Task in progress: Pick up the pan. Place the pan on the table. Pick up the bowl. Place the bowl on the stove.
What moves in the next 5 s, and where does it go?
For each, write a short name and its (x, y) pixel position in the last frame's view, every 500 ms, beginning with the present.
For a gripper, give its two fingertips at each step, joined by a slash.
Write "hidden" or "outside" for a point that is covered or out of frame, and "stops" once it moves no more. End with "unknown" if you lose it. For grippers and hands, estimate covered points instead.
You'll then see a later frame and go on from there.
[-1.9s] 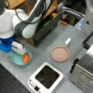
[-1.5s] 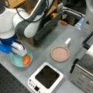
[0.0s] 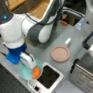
teal bowl: (31, 69) (36, 71) (41, 73) (44, 73) (45, 74) (46, 76) (46, 75) stops
orange toy carrot: (36, 72) (42, 74) (47, 75) (49, 76) (51, 77) (52, 79) (51, 78) stops
gripper: (24, 64)/(25, 64) (29, 65)/(29, 66) (34, 66)/(35, 67) (38, 67)/(38, 67) (40, 69)/(41, 69) (40, 69)/(40, 69) (39, 68)/(39, 69) (39, 68)/(40, 69) (37, 66)/(43, 71) (35, 63)/(43, 71) (35, 62)/(44, 70)

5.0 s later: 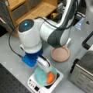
gripper: (35, 62)/(44, 70) (36, 58)/(45, 65) (41, 51)/(50, 58) (44, 44)/(52, 50) (48, 40)/(57, 46) (56, 35)/(66, 40) (62, 33)/(71, 38) (63, 34)/(72, 39) (62, 36)/(72, 41) (62, 37)/(71, 42) (63, 38)/(72, 43)

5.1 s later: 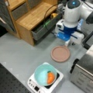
pink pan with white handle: (61, 52) (61, 52) (61, 52) (61, 52) (61, 52) (61, 52) (60, 52) (61, 50) (61, 47) (60, 42) (60, 37)
gripper: (63, 39)/(72, 44) (64, 39)/(73, 44) (64, 40)/(73, 45) (63, 40)/(72, 45) (64, 41)/(71, 45) (67, 42)/(69, 43) (67, 42)/(69, 43) (67, 41)/(69, 42) (67, 38)/(69, 39) (67, 32)/(69, 33) (67, 28)/(69, 29)

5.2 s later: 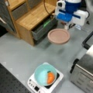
pink pan with white handle: (60, 35) (57, 33) (49, 34) (39, 37) (30, 41) (21, 45) (15, 50) (14, 56) (13, 60) (13, 62) (14, 63)
gripper: (67, 26)/(69, 27) (66, 23)/(68, 24) (59, 24)/(62, 25) (49, 27)/(52, 28) (40, 30)/(42, 31) (32, 34)/(35, 35) (27, 37)/(30, 39) (27, 43)/(29, 45) (24, 46)/(26, 48) (24, 48)/(26, 49) (25, 50)/(27, 52)

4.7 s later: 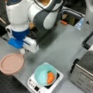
pink pan with white handle: (13, 62) (14, 64) (16, 64) (17, 65) (19, 66) (19, 68) (20, 68) (20, 68) (21, 68) (21, 69) (21, 69)
gripper: (24, 49)/(26, 50) (25, 51)/(27, 52) (26, 51)/(28, 52) (27, 52)/(29, 53) (28, 54)/(30, 55) (28, 55)/(30, 56) (29, 56)/(31, 57) (29, 56)/(31, 57) (29, 56)/(31, 57) (29, 57)/(31, 58) (26, 55)/(34, 60)

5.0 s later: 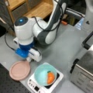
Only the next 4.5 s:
gripper: (26, 55)/(34, 60) (26, 54)/(34, 60) (25, 53)/(34, 59) (25, 50)/(33, 56) (25, 47)/(34, 53) (26, 42)/(36, 48) (29, 38)/(39, 44) (34, 31)/(43, 36) (38, 30)/(48, 36) (42, 27)/(53, 32)

